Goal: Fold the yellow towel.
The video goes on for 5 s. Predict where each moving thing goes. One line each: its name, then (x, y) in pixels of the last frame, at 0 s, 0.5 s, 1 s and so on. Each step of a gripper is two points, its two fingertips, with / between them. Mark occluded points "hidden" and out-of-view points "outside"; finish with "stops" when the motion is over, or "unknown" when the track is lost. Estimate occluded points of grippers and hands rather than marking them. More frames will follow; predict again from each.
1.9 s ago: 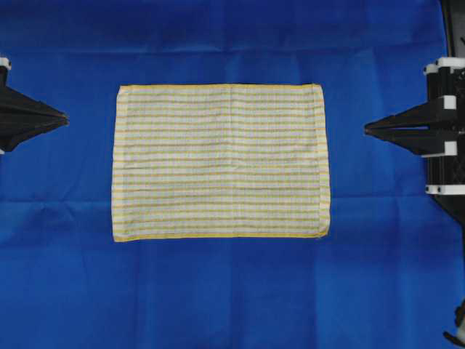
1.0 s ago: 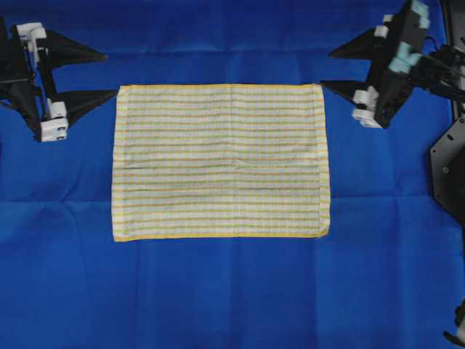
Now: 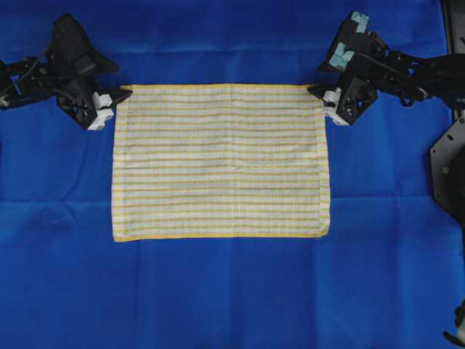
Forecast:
yellow checked towel: (221, 161) (222, 158) (221, 154) (220, 149) (220, 162) (219, 180) (219, 183) stops
robot's left gripper: (116, 70)/(130, 95) (122, 84)/(124, 88) (125, 71)/(127, 75) (118, 67)/(120, 72) (114, 114)/(115, 119) (112, 165)/(112, 170) (108, 192)/(108, 197) (110, 192)/(109, 198) (117, 145)/(117, 183) (122, 127)/(129, 161) (121, 132)/(128, 158)
robot's right gripper: (310, 90)/(325, 67) (312, 86)/(316, 81) (312, 79)/(316, 74) (318, 72)/(322, 66) (323, 109)/(326, 103) (321, 162)/(323, 155) (323, 191)/(324, 184) (323, 193)/(324, 185) (316, 187)/(322, 148) (312, 164)/(325, 129) (312, 164)/(325, 133)

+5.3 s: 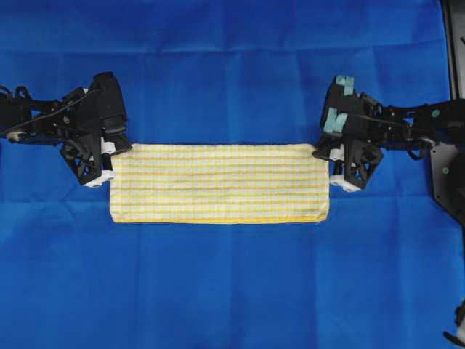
yellow checked towel: (219, 183) (222, 179) (222, 140) (219, 128) (228, 120) (252, 112) (272, 112) (270, 119) (258, 126) (246, 133) (237, 138)
robot's left gripper: (125, 146)/(126, 149) (126, 141)/(126, 144) (126, 122)/(127, 126) (125, 119)/(126, 123) (154, 165)/(155, 169) (223, 197)/(224, 202) (286, 207)/(287, 212) (297, 208)/(297, 213) (291, 214)/(291, 219) (250, 224)/(250, 228) (230, 227)/(230, 232)
robot's right gripper: (317, 154)/(320, 146) (320, 147)/(323, 141) (327, 121)/(329, 114) (319, 109)/(322, 103) (300, 56)/(304, 50) (287, 16)/(292, 11) (272, 3)/outside (269, 0)/outside (261, 7)/(266, 2) (224, 20)/(228, 14) (212, 32)/(216, 26)

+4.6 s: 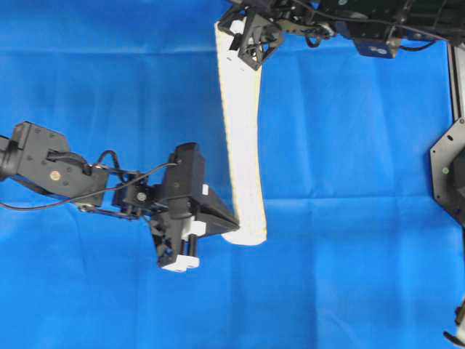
yellow checked towel: (243, 135) (235, 139) (227, 143) (219, 146) (219, 146) (219, 146) (219, 146) (219, 144) (219, 140) (218, 133) (217, 126)
robot's left gripper: (239, 225)/(239, 230) (230, 226)/(230, 231) (226, 200)/(225, 245) (188, 150)/(192, 191) (175, 84)/(187, 126) (172, 58)/(189, 100) (169, 23)/(192, 58) (178, 29)/(201, 59) (190, 36)/(193, 40) (191, 35)/(193, 38) (190, 16)/(193, 20)
robot's right gripper: (218, 23)/(222, 18) (211, 34)/(214, 28) (200, 49)/(220, 17) (222, 36)/(243, 4) (263, 73)/(281, 36) (263, 61)/(283, 27) (249, 44)/(273, 15) (244, 55)/(269, 30) (250, 47)/(256, 42) (249, 45)/(254, 41) (249, 32)/(254, 27)

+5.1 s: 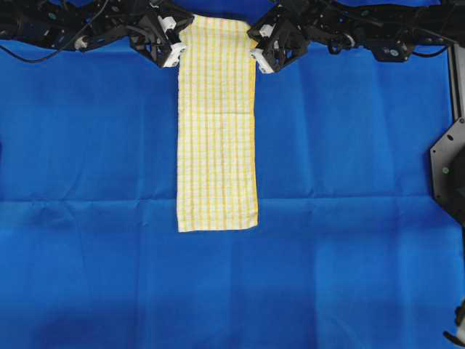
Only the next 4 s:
yellow checked towel: (217, 124) (217, 130) (217, 157) (217, 166) (217, 174) (217, 178) stops
robot's left gripper: (190, 16)/(192, 20) (194, 33)/(197, 37) (194, 101)/(195, 106) (195, 177)/(195, 181) (188, 188)/(188, 192) (187, 201)/(187, 206) (188, 191)/(188, 219) (180, 174)/(178, 213) (127, 147)/(122, 189)
robot's right gripper: (249, 32)/(255, 27) (254, 45)/(259, 40) (259, 104)/(263, 98) (257, 156)/(260, 149) (255, 174)/(258, 167) (249, 190)/(251, 182) (247, 198)/(251, 181) (256, 210)/(259, 165) (334, 185)/(331, 134)

